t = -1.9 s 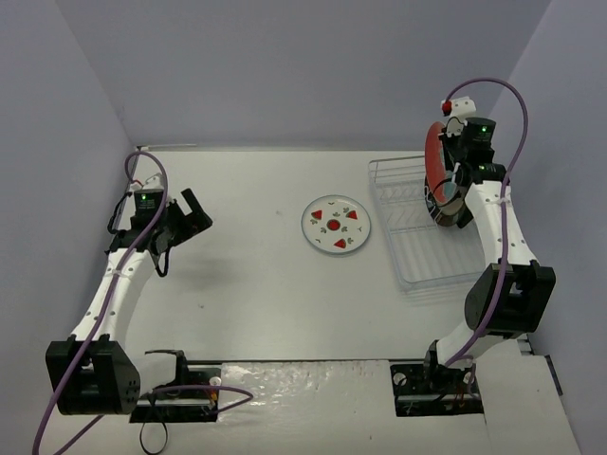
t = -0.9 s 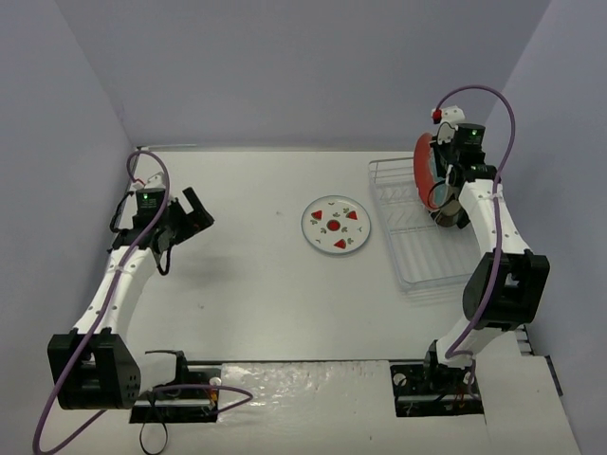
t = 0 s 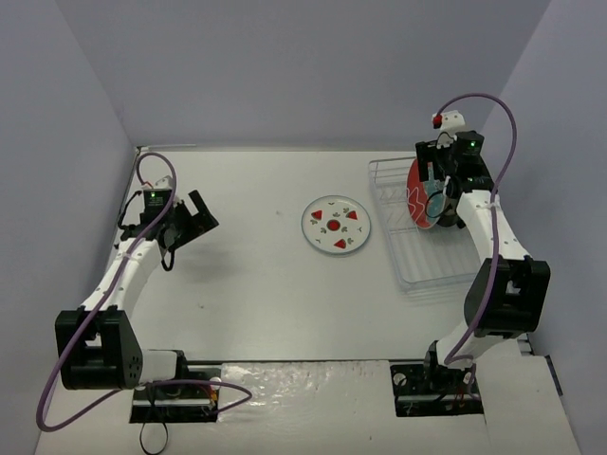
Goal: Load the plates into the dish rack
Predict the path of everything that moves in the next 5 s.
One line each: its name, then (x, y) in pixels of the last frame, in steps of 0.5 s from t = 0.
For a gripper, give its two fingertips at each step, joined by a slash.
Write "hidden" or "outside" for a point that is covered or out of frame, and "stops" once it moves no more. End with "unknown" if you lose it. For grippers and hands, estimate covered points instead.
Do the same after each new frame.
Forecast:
white watermelon-pattern plate: (336, 225) (336, 225) (336, 225) (336, 225) (334, 227) (324, 231) (314, 227) (306, 228) (302, 227) (301, 224) (301, 217)
robot's left gripper: (187, 239)/(216, 223) (215, 228)/(244, 216) (287, 218)/(314, 214) (300, 227)/(319, 223) (308, 227)/(310, 226) (296, 235)/(298, 233) (282, 224)/(284, 223) (274, 230)/(276, 229) (272, 222)/(274, 221) stops
robot's right gripper: (426, 165)/(459, 158) (444, 132)/(487, 132) (417, 150)/(452, 162) (396, 184)/(428, 195) (391, 194)/(422, 206) (348, 215)/(378, 219) (329, 226)/(357, 239) (319, 244)/(342, 263) (315, 243)/(336, 264) (318, 225)/(330, 243) (319, 226)/(326, 238)

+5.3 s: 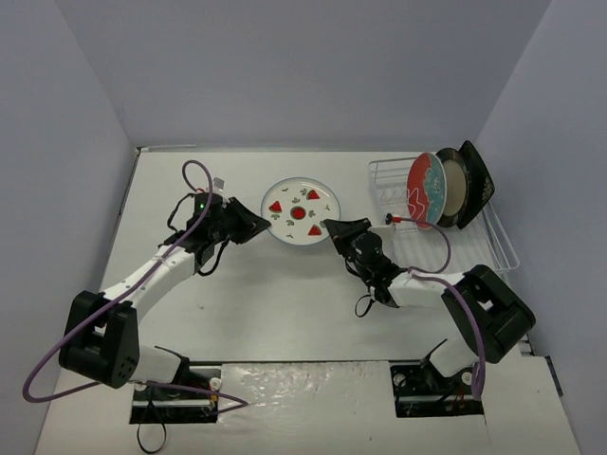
white watermelon-pattern plate: (301, 211) (306, 204) (353, 160) (399, 149) (411, 162) (410, 170) (408, 178) (407, 192) stops
robot's left gripper: (268, 224)/(270, 222) (267, 224)/(286, 209) (252, 218)/(279, 208) (180, 223)/(210, 206) (162, 239)/(191, 217) (164, 242)/(191, 220) (162, 245)/(189, 223) (163, 245)/(190, 223) (164, 246)/(190, 224) (166, 244)/(192, 222) (155, 244)/(182, 221)
robot's right gripper: (326, 220)/(327, 223) (334, 203)/(336, 205) (386, 155)/(390, 157) (425, 118)/(430, 117) (422, 141)/(426, 139) (415, 148)/(418, 146) (413, 153)/(416, 151) (406, 170)/(409, 168) (393, 168)/(426, 155) (426, 113)/(472, 115) (436, 189)/(471, 212)

